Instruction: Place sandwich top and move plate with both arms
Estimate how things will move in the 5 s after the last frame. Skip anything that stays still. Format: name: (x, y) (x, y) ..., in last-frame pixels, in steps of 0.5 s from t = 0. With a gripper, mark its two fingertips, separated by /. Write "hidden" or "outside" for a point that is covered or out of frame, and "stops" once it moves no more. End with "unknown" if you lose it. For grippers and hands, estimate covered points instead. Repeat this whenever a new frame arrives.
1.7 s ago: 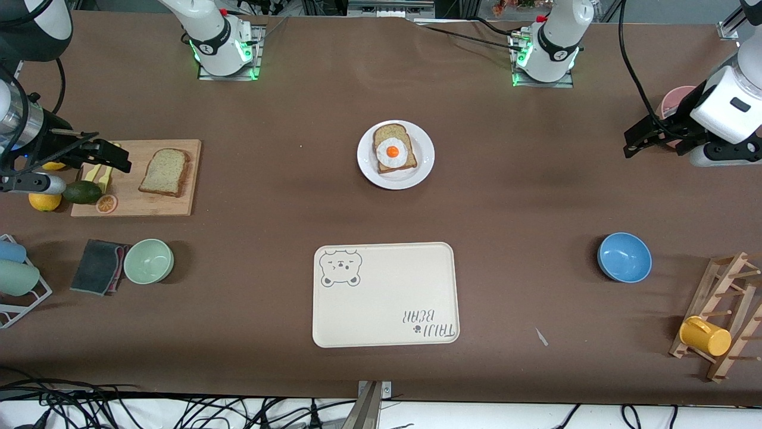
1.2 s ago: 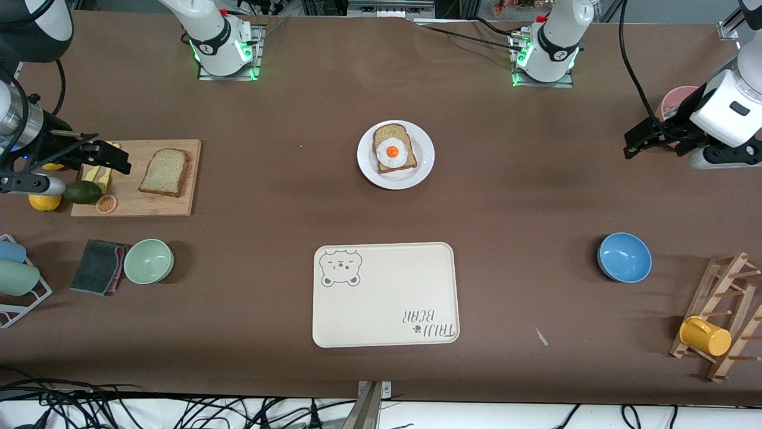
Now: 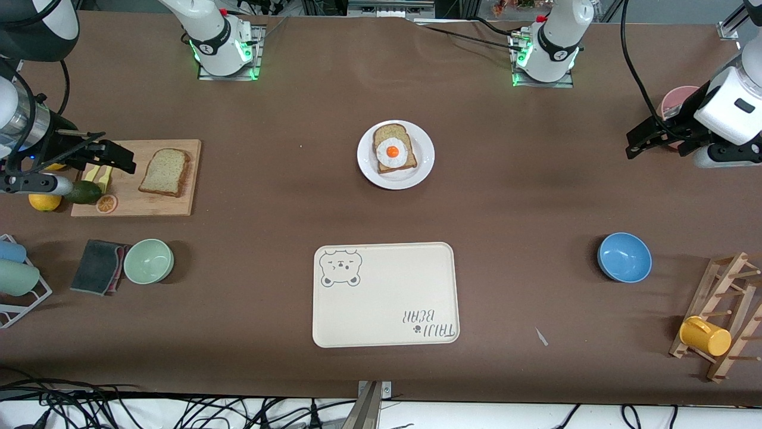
robot's left gripper: (629, 154)/(677, 152) (629, 154)/(677, 152) (629, 154)/(677, 152) (627, 153)/(676, 152) (627, 155)/(675, 153) (625, 158)/(672, 156) (618, 164)/(664, 162) (617, 165)/(662, 163) (614, 165)/(659, 163) stops
robot's right gripper: (87, 166)/(132, 169) (92, 167)/(136, 170) (95, 168)/(139, 171) (134, 182)/(173, 184) (164, 172)/(195, 175) (171, 164)/(199, 169) (165, 168)/(189, 174) (168, 169)/(190, 174) (171, 171)/(186, 175) (175, 174)/(181, 175) (171, 170)/(175, 171)

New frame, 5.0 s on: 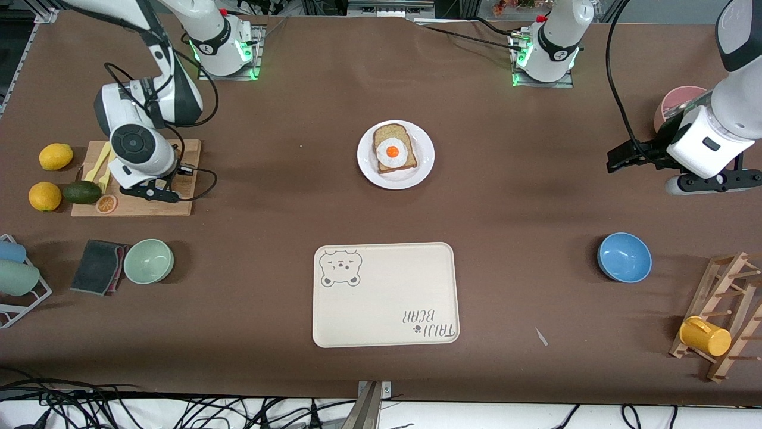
top bread slice: hidden hidden hidden (361, 148) (375, 148) (389, 149) stops
robot's left gripper: (609, 168)/(654, 165) (592, 182)/(633, 179) (549, 205)/(588, 202) (529, 212)/(566, 209) (541, 206)/(579, 202) (549, 202)/(587, 197) (550, 202)/(587, 197) (551, 202)/(588, 197) (549, 201)/(586, 196) (499, 197)/(534, 194) (466, 191)/(496, 188)
robot's right gripper: (171, 170)/(175, 171) (235, 159)/(237, 159) (317, 138)/(319, 138) (386, 135)/(388, 135) (401, 131)/(403, 130) (399, 135)/(401, 134) (400, 139)/(408, 138) (376, 151)/(407, 150) (299, 176)/(338, 179) (224, 196)/(267, 201) (160, 201)/(201, 208)

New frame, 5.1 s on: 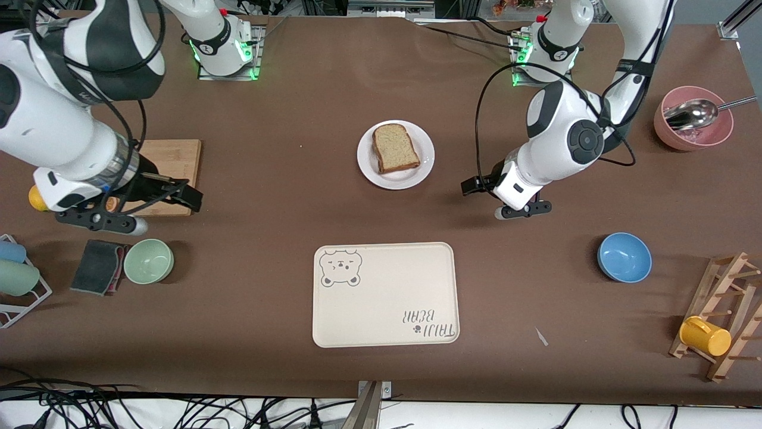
robot's left gripper: (463, 191)/(493, 187) (449, 187)/(476, 182) (448, 183)/(470, 183) (441, 170)/(458, 173) (427, 153)/(443, 159) (425, 145)/(440, 153) (421, 143)/(436, 152) (413, 145)/(423, 150) (414, 149)/(421, 153) (418, 154)/(427, 158) (419, 154)/(428, 159)
robot's right gripper: (154, 199)/(195, 206) (98, 178)/(140, 185) (82, 159)/(123, 168) (81, 163)/(121, 173) (72, 167)/(113, 176) (71, 166)/(113, 175) (73, 167)/(114, 175) (69, 165)/(114, 168) stops

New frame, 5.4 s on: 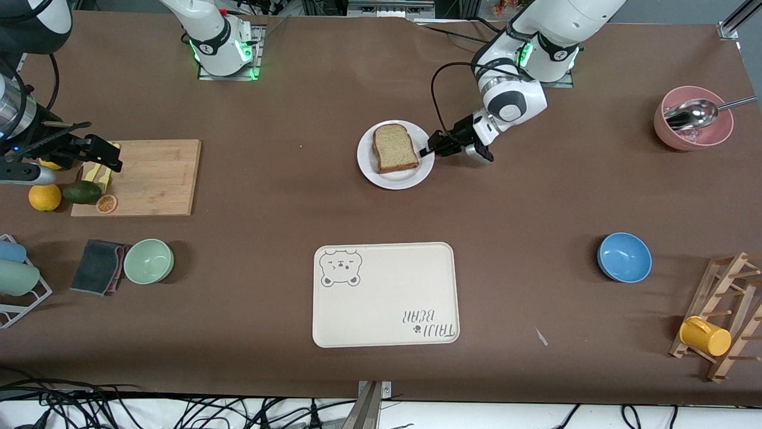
top bread slice: (395, 148) (393, 149) (390, 157) (388, 174) (384, 210) (392, 263) (398, 289) stops
white plate: (395, 155) (393, 155) (391, 163) (389, 180) (386, 215) (393, 267) (399, 292) stops
bottom bread slice: (394, 149) (392, 151) (388, 158) (387, 175) (383, 211) (390, 264) (396, 289) stops
robot's left gripper: (420, 155)/(425, 158) (420, 156)/(421, 156) (419, 161)/(419, 161) (418, 177)/(419, 177) (413, 204)/(413, 204) (421, 256)/(421, 256) (428, 283)/(429, 283) (424, 279)/(424, 279) (428, 284)/(436, 282) (435, 280)/(451, 276) (444, 284)/(459, 278)

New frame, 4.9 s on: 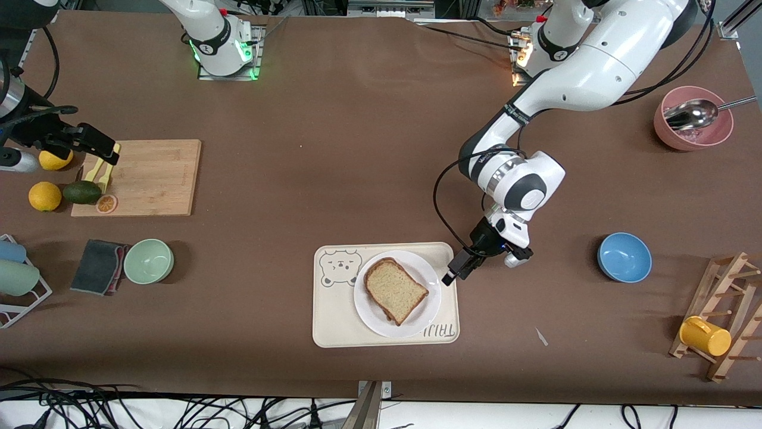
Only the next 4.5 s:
robot's left gripper: (444, 284)/(459, 279) (446, 280)/(462, 274) (446, 268)/(466, 265) (461, 273)/(477, 270) (485, 253)/(508, 249) (551, 230)/(583, 226) (627, 198)/(666, 190) (663, 170)/(706, 160) (667, 179)/(710, 169) (670, 180)/(712, 170)
robot's right gripper: (70, 156)/(114, 161) (71, 160)/(115, 164) (71, 154)/(115, 158) (80, 148)/(125, 151) (78, 161)/(123, 164) (96, 164)/(141, 166) (104, 165)/(149, 166) (99, 165)/(144, 167) (100, 165)/(144, 169) (108, 166)/(151, 170)

